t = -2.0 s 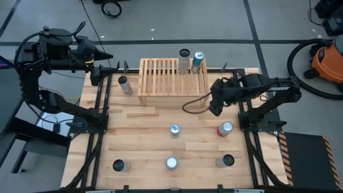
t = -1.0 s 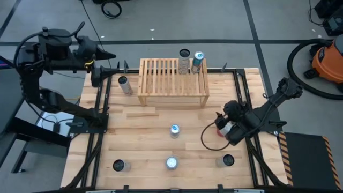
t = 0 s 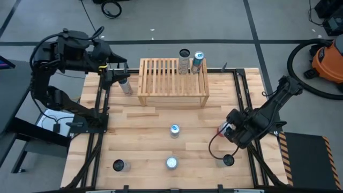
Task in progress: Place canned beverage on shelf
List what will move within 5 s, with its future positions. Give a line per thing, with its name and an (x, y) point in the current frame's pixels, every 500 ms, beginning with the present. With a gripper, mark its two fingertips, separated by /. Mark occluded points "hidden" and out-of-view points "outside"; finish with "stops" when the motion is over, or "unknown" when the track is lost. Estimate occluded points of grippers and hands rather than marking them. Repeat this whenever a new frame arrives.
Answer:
silver and red beverage can: (225, 129) (225, 129) (225, 129) (225, 130) (225, 130) (223, 129) (222, 129) (221, 128) (220, 128) stops
robot's right gripper: (227, 128)/(235, 119) (226, 128)/(235, 120) (224, 130)/(232, 122) (224, 131)/(232, 124) (224, 132)/(232, 125) (222, 132)/(230, 125) (220, 132)/(228, 125) (219, 131)/(227, 124) (218, 130)/(225, 124) (218, 130)/(225, 124) (217, 127)/(224, 121)

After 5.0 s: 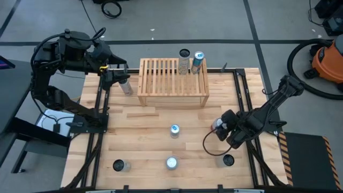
silver and red beverage can: (218, 125) (214, 116) (211, 107) (207, 104) (205, 102) (201, 96) (198, 93) (194, 92) (192, 92) (183, 94) (176, 95)
robot's left gripper: (126, 63)/(130, 76) (126, 63)/(130, 76) (125, 60)/(130, 72) (126, 58)/(131, 72) (131, 60)/(136, 73) (145, 62)/(149, 76) (155, 71)/(157, 86) (158, 85)/(160, 99) (163, 90)/(164, 104) (171, 89)/(172, 102) (175, 90)/(176, 103)
robot's right gripper: (217, 127)/(224, 121) (212, 116)/(219, 109) (209, 108)/(216, 100) (206, 106)/(213, 98) (204, 104)/(211, 97) (201, 96)/(207, 88) (196, 94)/(201, 86) (196, 94)/(201, 85) (193, 94)/(198, 85) (184, 97)/(188, 88) (178, 98)/(181, 89)

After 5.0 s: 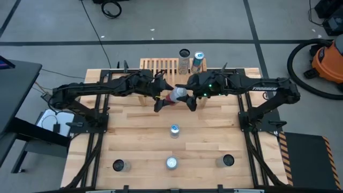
silver and red beverage can: (176, 95) (173, 95) (173, 93) (170, 82) (170, 73) (169, 69) (169, 65) (164, 65) (163, 64) (165, 62) (166, 59)
robot's left gripper: (175, 90)/(176, 103) (176, 90)/(176, 103) (175, 89)/(175, 99) (173, 78)/(174, 88) (174, 68)/(175, 78) (172, 63)/(173, 72) (173, 62)/(173, 69) (165, 59)/(165, 67) (169, 61)/(169, 70) (168, 60)/(169, 69) (169, 53)/(170, 62)
robot's right gripper: (178, 98)/(181, 89) (175, 98)/(178, 89) (174, 96)/(177, 87) (182, 85)/(186, 74) (192, 81)/(195, 68) (196, 84)/(199, 71) (196, 83)/(200, 70) (194, 84)/(198, 71) (192, 85)/(196, 72) stops

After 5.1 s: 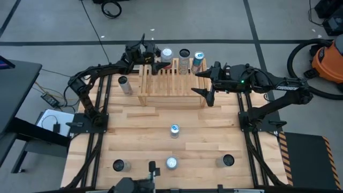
silver and red beverage can: (167, 59) (168, 62) (169, 63) stops
robot's left gripper: (170, 54)/(171, 63) (172, 57)/(173, 65) (172, 58)/(173, 66) (172, 60)/(172, 68) (172, 60)/(173, 67) (171, 61)/(171, 68) stops
robot's right gripper: (191, 88)/(195, 75) (191, 91)/(195, 77) (191, 91)/(195, 77) (191, 90)/(195, 77) (191, 90)/(195, 77) (191, 90)/(195, 77) (191, 90)/(195, 77) (190, 95)/(194, 82) stops

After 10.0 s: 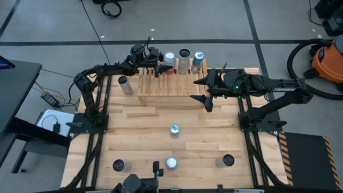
robot's right gripper: (190, 96)/(193, 83) (190, 96)/(193, 83) (190, 96)/(193, 83) (190, 96)/(193, 83) (190, 96)/(193, 83) (190, 96)/(194, 83) (190, 96)/(194, 83) (190, 96)/(193, 83) (190, 96)/(194, 83) (190, 96)/(193, 83) (202, 85)/(208, 74)

